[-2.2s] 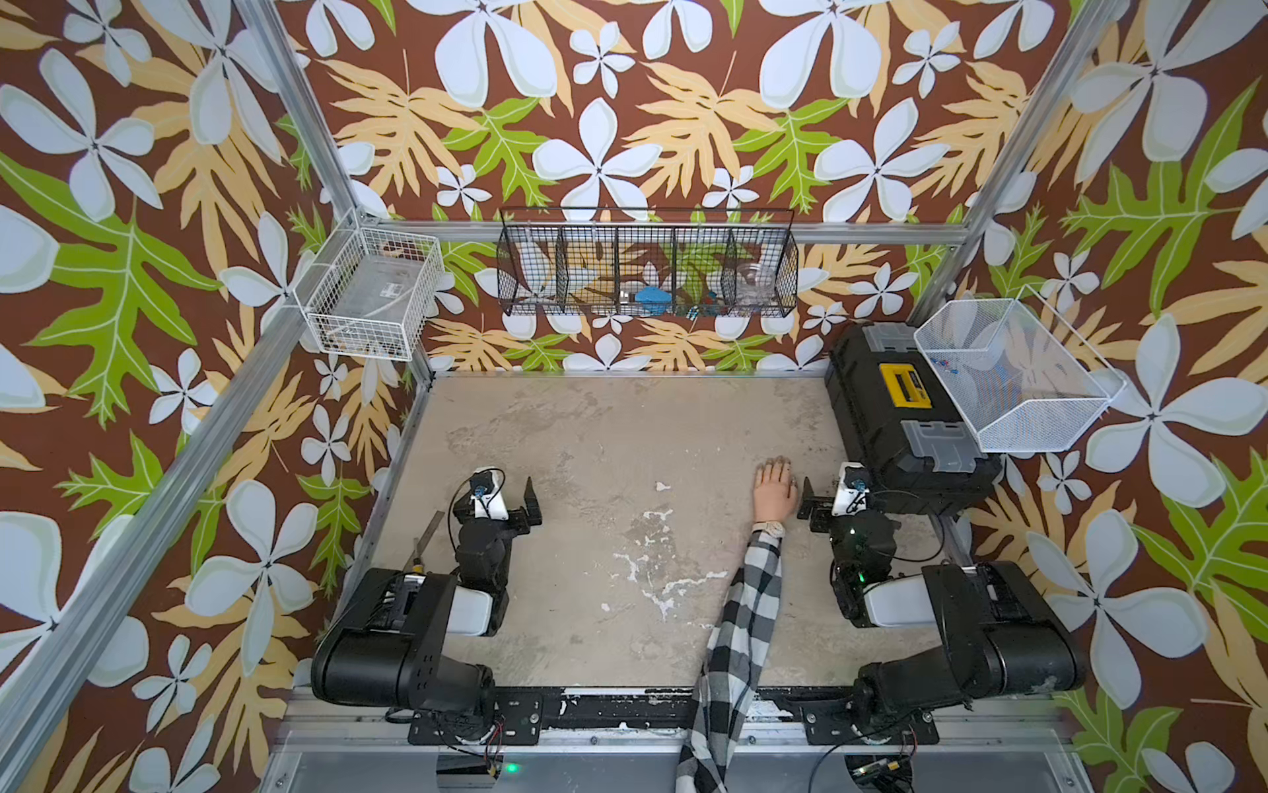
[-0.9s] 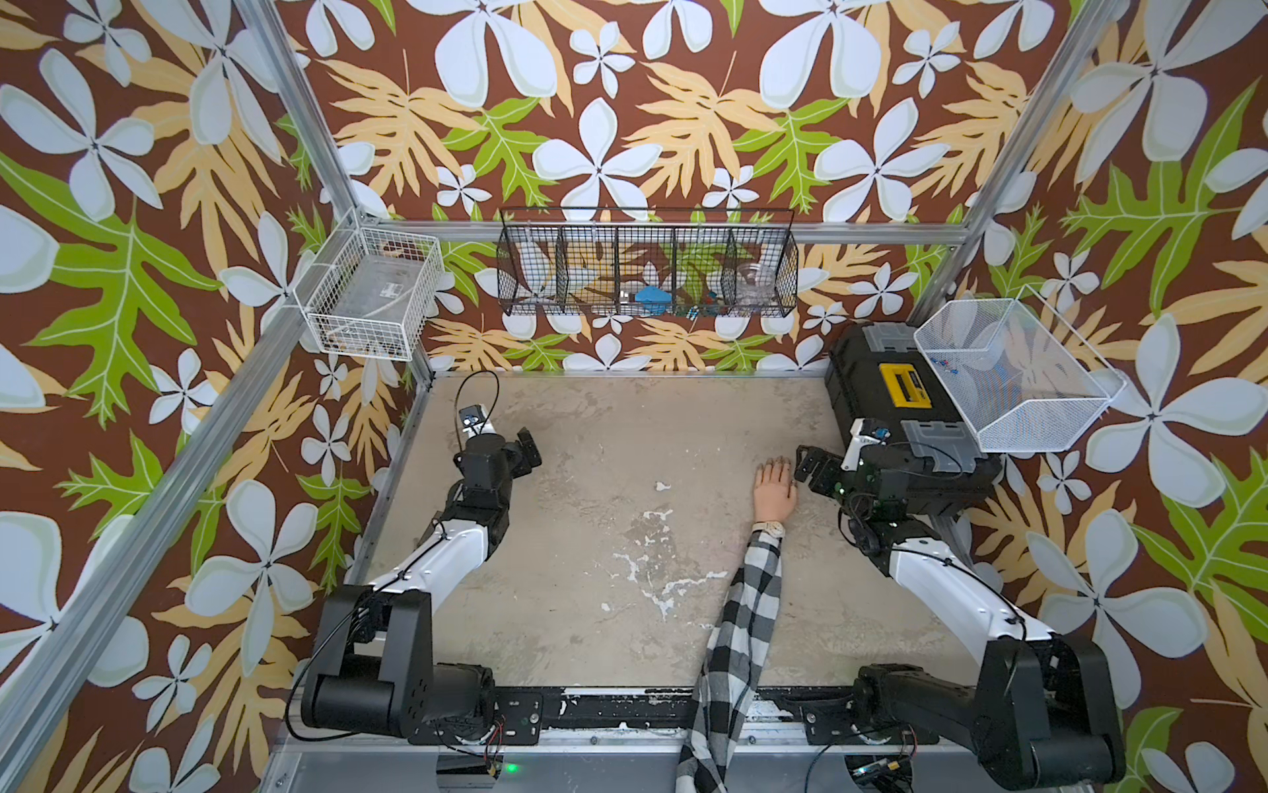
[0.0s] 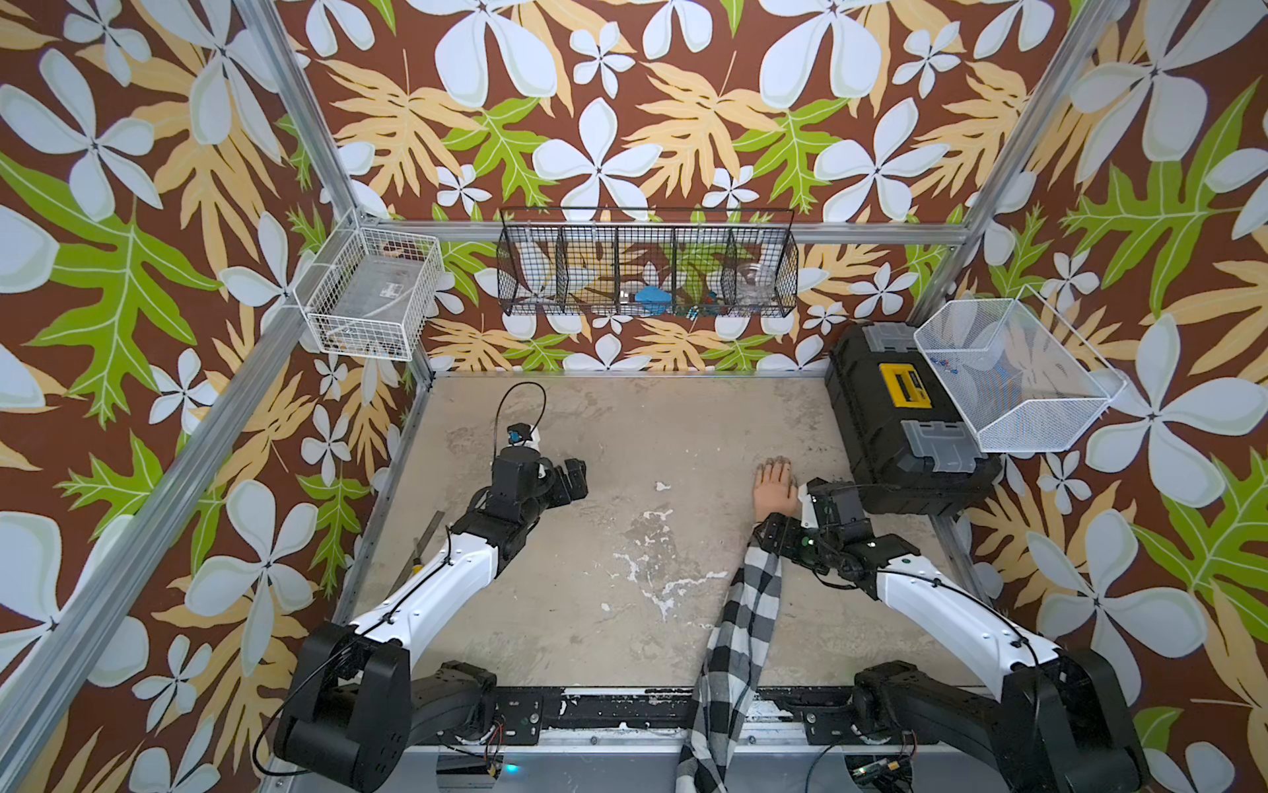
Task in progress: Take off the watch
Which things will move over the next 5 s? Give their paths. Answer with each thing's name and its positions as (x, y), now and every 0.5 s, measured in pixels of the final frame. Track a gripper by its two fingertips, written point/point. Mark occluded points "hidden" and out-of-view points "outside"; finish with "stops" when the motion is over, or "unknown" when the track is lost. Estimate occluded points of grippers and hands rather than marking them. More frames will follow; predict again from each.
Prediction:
mannequin arm with checkered sleeve: (741, 623) (741, 623) (741, 623) (741, 623) (741, 623) (740, 623) (733, 623) (718, 623) stops
robot's left gripper: (539, 476)/(583, 465) (618, 485)/(661, 487) (714, 526)/(756, 541) (749, 540)/(788, 557) (749, 547)/(785, 564) (753, 549)/(777, 560) (747, 546)/(770, 556) (726, 534)/(750, 543) stops
robot's right gripper: (755, 532)/(791, 547) (783, 493)/(818, 517) (794, 479)/(828, 508) (802, 473)/(837, 502) (804, 477)/(838, 506) (804, 477)/(839, 506) (802, 479)/(837, 507) (775, 488)/(798, 514) (742, 478)/(759, 501) (736, 478)/(749, 497) (735, 487)/(744, 500)

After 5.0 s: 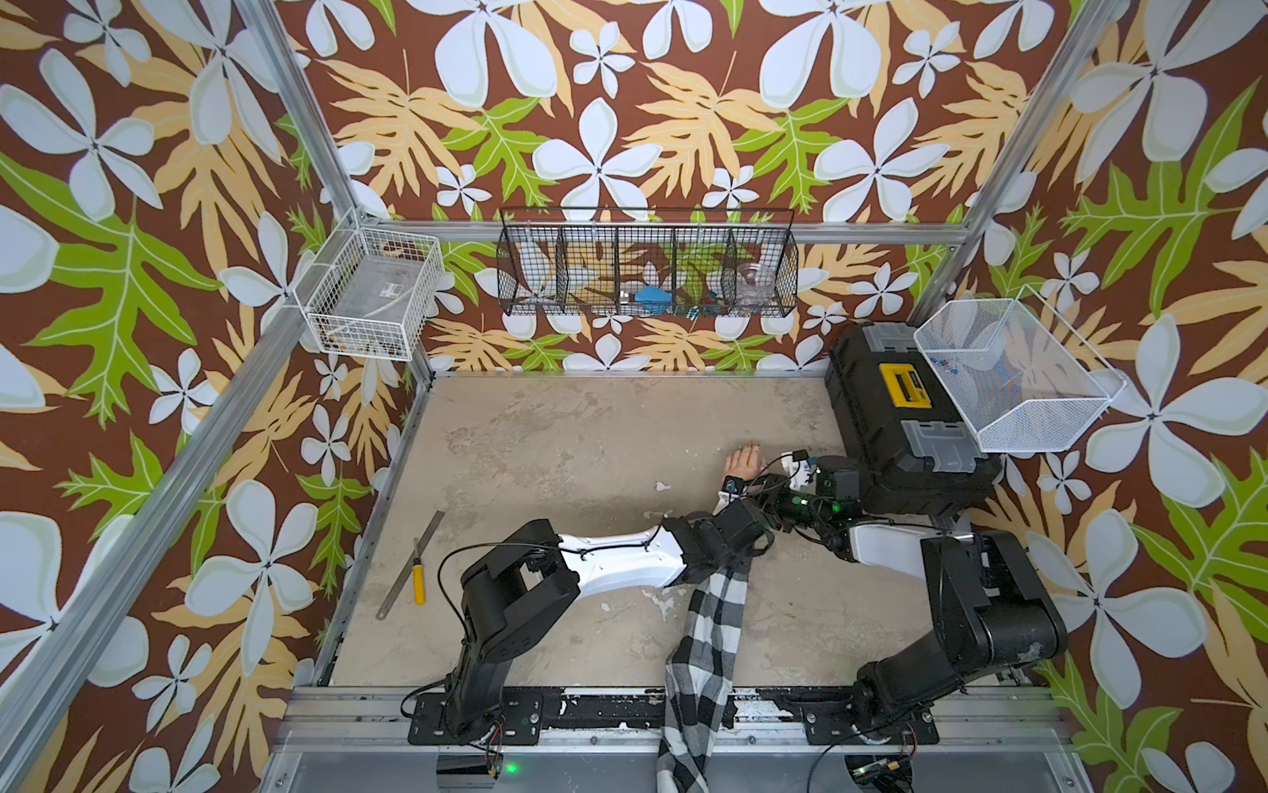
mannequin arm with checkered sleeve: (709, 623) (711, 621) (713, 619) (708, 620) (700, 621) (690, 621) (684, 621) (684, 621) (680, 621) stops
thin wristwatch: hidden hidden (731, 510) (715, 519) (698, 522) (684, 523) (678, 523) (678, 523) hidden hidden (662, 525)
robot's left gripper: (724, 537)/(749, 544) (713, 532)/(749, 541) (665, 513)/(706, 515) (594, 495)/(635, 487) (568, 494)/(608, 482) (555, 490)/(592, 474) (551, 481)/(587, 464) (584, 488)/(619, 476) (605, 483)/(640, 474) (605, 491)/(639, 481) (617, 490)/(650, 482)
robot's right gripper: (735, 487)/(744, 500) (744, 485)/(752, 495) (730, 482)/(742, 488) (711, 492)/(727, 493) (686, 500)/(702, 497) (669, 503)/(694, 497) (650, 483)/(688, 477) (690, 525)/(724, 525) (667, 545)/(695, 544) (642, 551)/(679, 546) (680, 503)/(716, 503)

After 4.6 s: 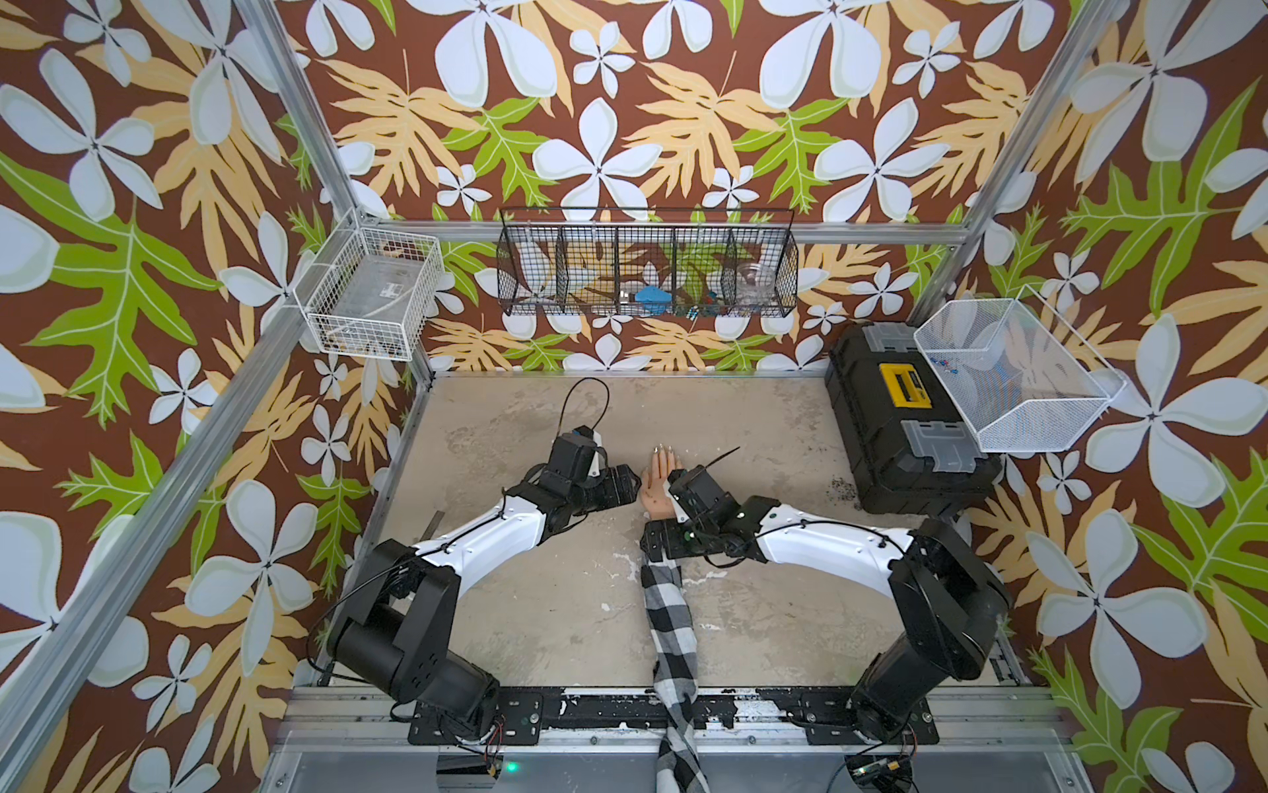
robot's left gripper: (606, 492)/(640, 482) (618, 492)/(652, 484) (615, 499)/(649, 494) (613, 522)/(645, 516) (619, 529)/(649, 523) stops
robot's right gripper: (642, 545)/(684, 539) (691, 497)/(724, 498) (671, 513)/(699, 510) (660, 518)/(683, 515) (661, 522)/(680, 518) (658, 522)/(677, 519) (659, 523)/(676, 520) (663, 525)/(676, 522) (666, 524)/(676, 523) (666, 510)/(681, 508) (662, 519)/(676, 517)

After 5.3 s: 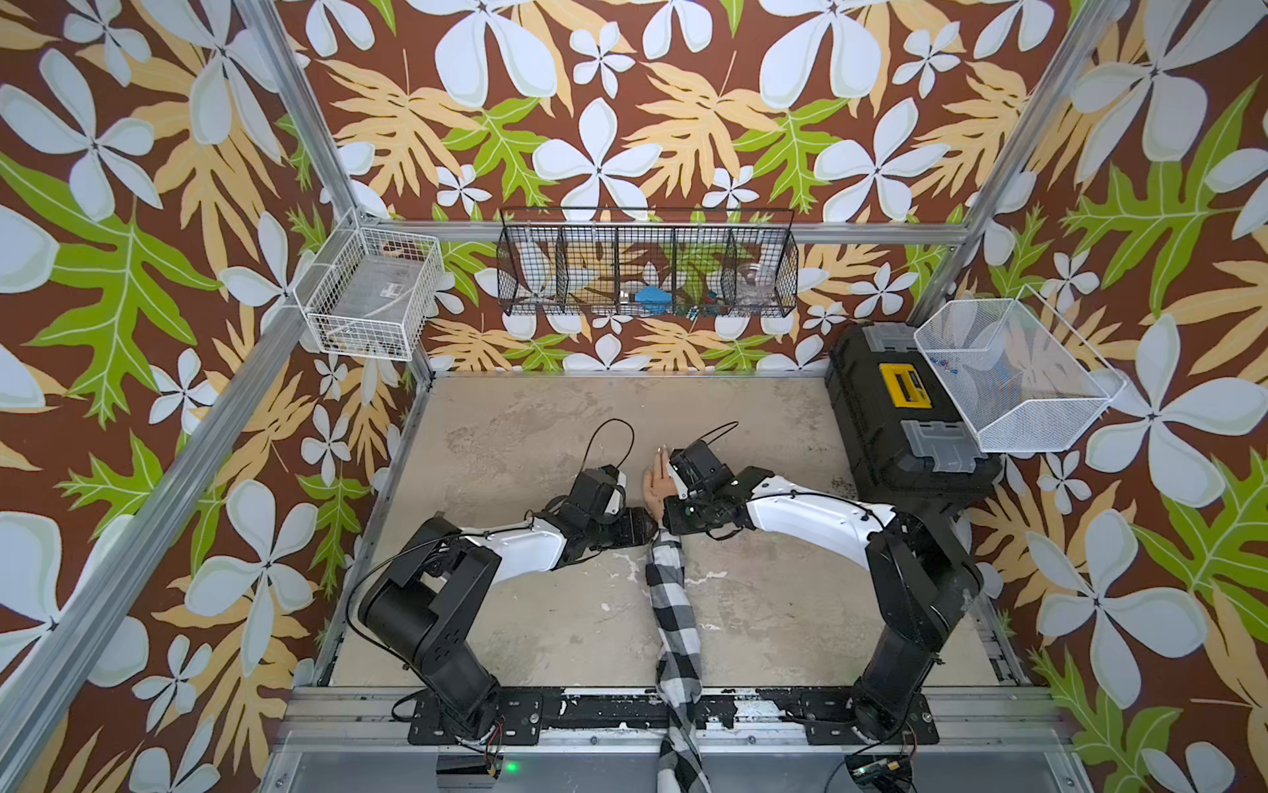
robot's right gripper: (664, 523)/(676, 521) (667, 521)/(670, 521) (667, 522)/(682, 522) (686, 512)/(704, 511) (660, 516)/(679, 513) (662, 523)/(674, 520) (672, 520)/(674, 520) (670, 523)/(676, 524) (660, 509)/(681, 507) (663, 520)/(682, 517) (665, 523)/(675, 521)

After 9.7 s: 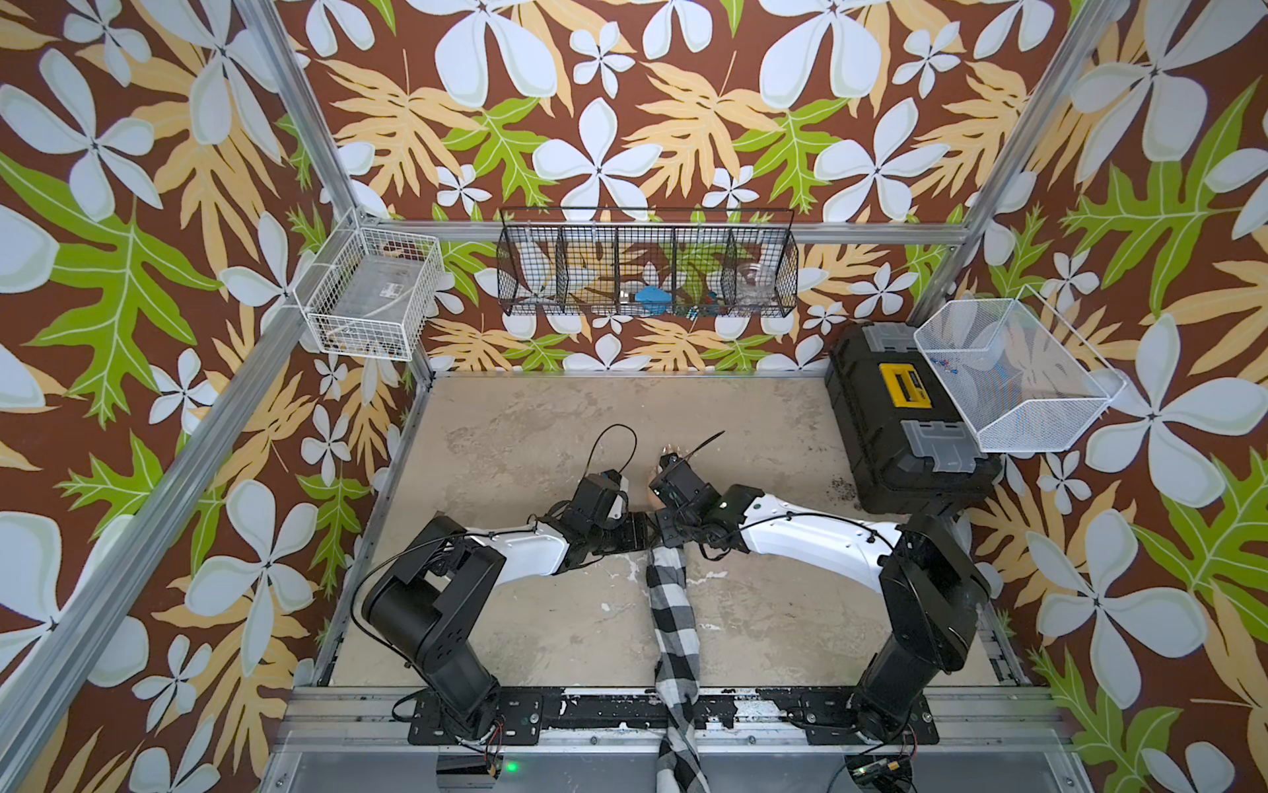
robot's left gripper: (632, 535)/(658, 531) (636, 527)/(662, 521) (644, 532)/(670, 527) (653, 534)/(678, 530) stops
robot's right gripper: (673, 519)/(673, 519) (673, 521)/(675, 521) (674, 518)/(675, 518) (694, 525)/(695, 524) (699, 538)/(700, 538) (694, 543)/(695, 543) (686, 538)/(687, 538) stops

